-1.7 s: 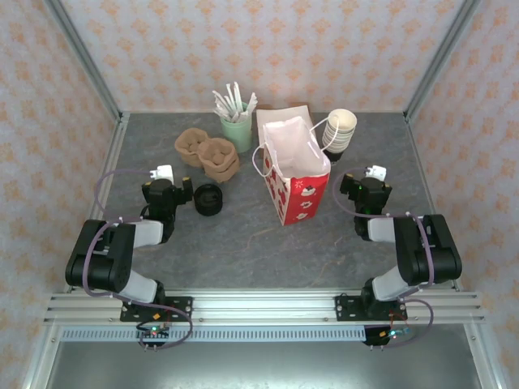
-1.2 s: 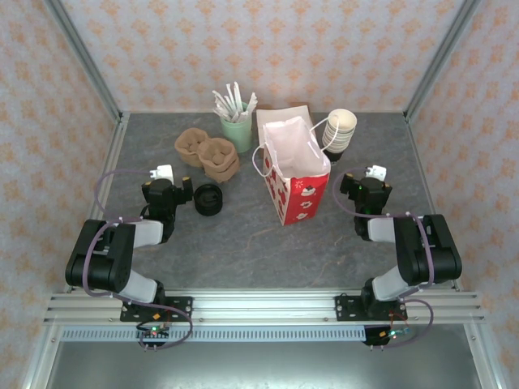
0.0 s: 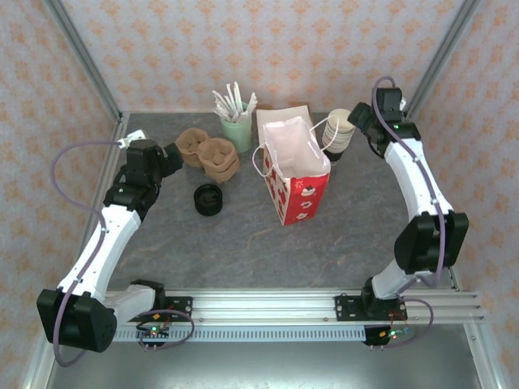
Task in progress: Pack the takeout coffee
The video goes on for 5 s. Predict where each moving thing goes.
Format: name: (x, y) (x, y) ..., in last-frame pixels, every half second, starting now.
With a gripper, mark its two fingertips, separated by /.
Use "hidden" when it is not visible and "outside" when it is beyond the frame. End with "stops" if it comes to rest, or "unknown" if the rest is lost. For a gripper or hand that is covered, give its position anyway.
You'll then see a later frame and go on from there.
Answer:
green paper cup: (340, 126) (340, 126) (340, 126) (341, 124) (342, 120) (344, 117) (363, 106) (358, 173) (306, 231) (266, 239) (249, 230)
robot's left gripper: (140, 164)/(170, 150) (150, 169)/(179, 157) (149, 169)/(178, 157) (148, 169)/(177, 157) (149, 169)/(178, 157) (154, 170)/(182, 157) (177, 159)/(206, 152) (186, 174)/(214, 169) (188, 191)/(215, 186) (184, 197)/(208, 191) (185, 201)/(196, 196)
robot's right gripper: (359, 115)/(379, 129) (352, 121)/(366, 130) (352, 124)/(361, 129) (353, 128)/(357, 130) (354, 126)/(356, 127) (362, 117)/(363, 118) (384, 108)/(384, 108) (381, 174)/(381, 174) (323, 231)/(323, 231) (278, 234)/(278, 234) (264, 220)/(264, 220)

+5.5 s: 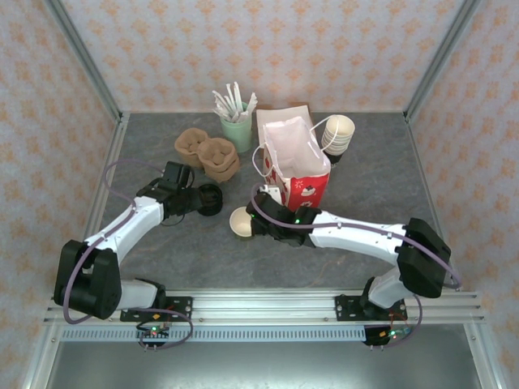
black plastic lid: (208, 197) (208, 197) (208, 197) (208, 197) (208, 197) (209, 197) (209, 195) (209, 191) (211, 187) stops
robot's left gripper: (188, 204)/(198, 201) (190, 203)/(198, 200) (192, 201)/(197, 200) (192, 199)/(198, 197) (193, 199)/(199, 198) (193, 200)/(198, 199) (194, 200)/(197, 199) (193, 196)/(196, 195) (198, 190)/(201, 190) (203, 191)/(207, 191) (206, 190)/(210, 190)
robot's right gripper: (258, 217)/(260, 217) (256, 218)/(262, 217) (253, 213)/(264, 212) (258, 202)/(270, 202) (257, 200)/(270, 201) (254, 201)/(267, 201) (252, 200)/(265, 200) (237, 193)/(250, 193) (223, 187)/(238, 188) (224, 185)/(238, 185) (228, 187)/(237, 187)

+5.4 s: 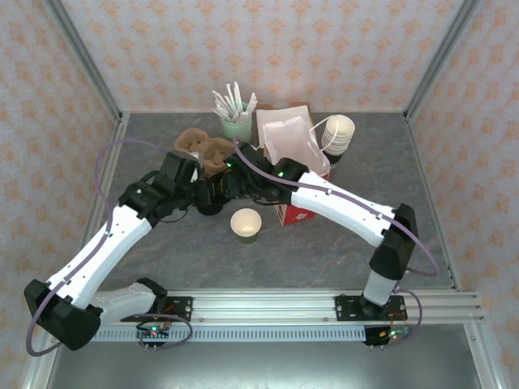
black plastic lid: (216, 188) (217, 188) (222, 185) (232, 182) (251, 185) (258, 187) (257, 191) (256, 194) (256, 194) (254, 195) (250, 197)
robot's left gripper: (206, 190)/(210, 190) (207, 190)/(211, 190) (205, 190)/(215, 189) (215, 177)/(231, 188) (226, 180)/(239, 201) (234, 186)/(242, 207) (243, 196)/(246, 208) (244, 196)/(246, 206) (244, 201)/(245, 203) (243, 202)/(244, 204) (240, 201)/(241, 202)
robot's right gripper: (228, 186)/(239, 185) (230, 185)/(238, 185) (235, 184)/(237, 184) (246, 176)/(247, 176) (273, 175)/(274, 175) (271, 186)/(272, 186) (269, 188)/(271, 188) (268, 189)/(270, 189) (268, 189)/(271, 189) (260, 183)/(272, 184) (275, 167)/(289, 169)

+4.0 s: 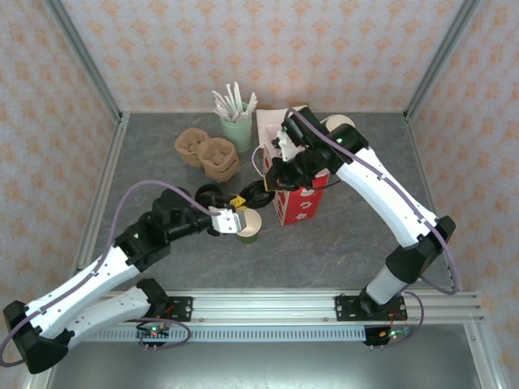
black plastic lid: (256, 194) (254, 195) (250, 197) (241, 204) (240, 211) (242, 213) (246, 215) (247, 220) stops
red patterned paper bag: (296, 169) (296, 169) (296, 169) (296, 169) (297, 168) (298, 164) (301, 158) stops
robot's left gripper: (244, 201)/(245, 203) (243, 202)/(244, 204) (240, 200)/(241, 201) (226, 202)/(226, 202) (231, 214)/(231, 214) (233, 215)/(233, 215) (237, 216)/(237, 216) (238, 220)/(238, 220) (236, 220)/(236, 220) stops
robot's right gripper: (268, 189)/(271, 189) (260, 183)/(272, 184) (275, 168)/(289, 169) (256, 200)/(268, 200) (259, 202)/(272, 203) (274, 195)/(289, 195) (291, 189)/(305, 189) (265, 200)/(278, 203) (253, 207)/(266, 213) stops

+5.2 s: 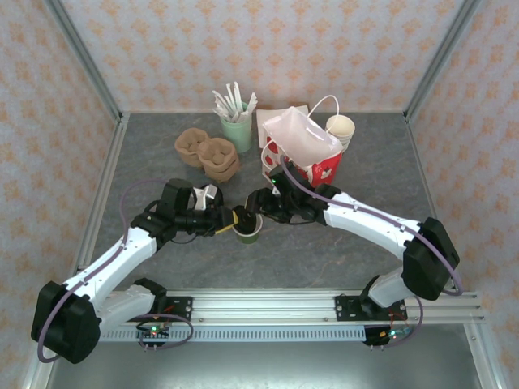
robot's right gripper: (249, 207)/(263, 212) (250, 206)/(264, 212) (248, 207)/(262, 213) (248, 207)/(262, 214) (249, 209)/(263, 215) (253, 210)/(266, 215) stops

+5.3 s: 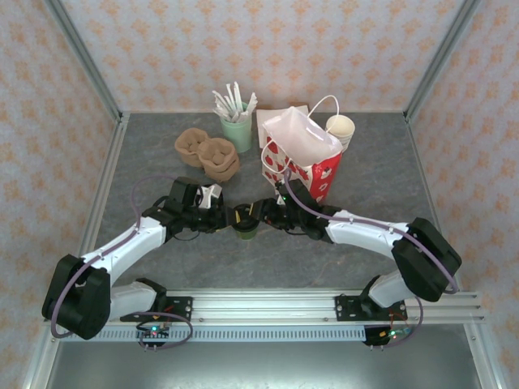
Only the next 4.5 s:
robot's left gripper: (232, 224)/(239, 221) (232, 223)/(239, 221) (231, 222)/(238, 219) (230, 222)/(238, 218) (228, 220)/(238, 216) (227, 215)/(239, 211) (224, 215)/(236, 211) (217, 214)/(232, 210) (207, 182)/(225, 178) (183, 156)/(203, 148)
robot's right gripper: (252, 212)/(260, 216) (253, 213)/(260, 216) (251, 211)/(260, 215) (251, 211)/(261, 215) (249, 211)/(261, 215) (250, 212)/(264, 216) (250, 211)/(263, 215) (246, 207)/(259, 210) (241, 195)/(255, 197) (240, 165)/(253, 167)

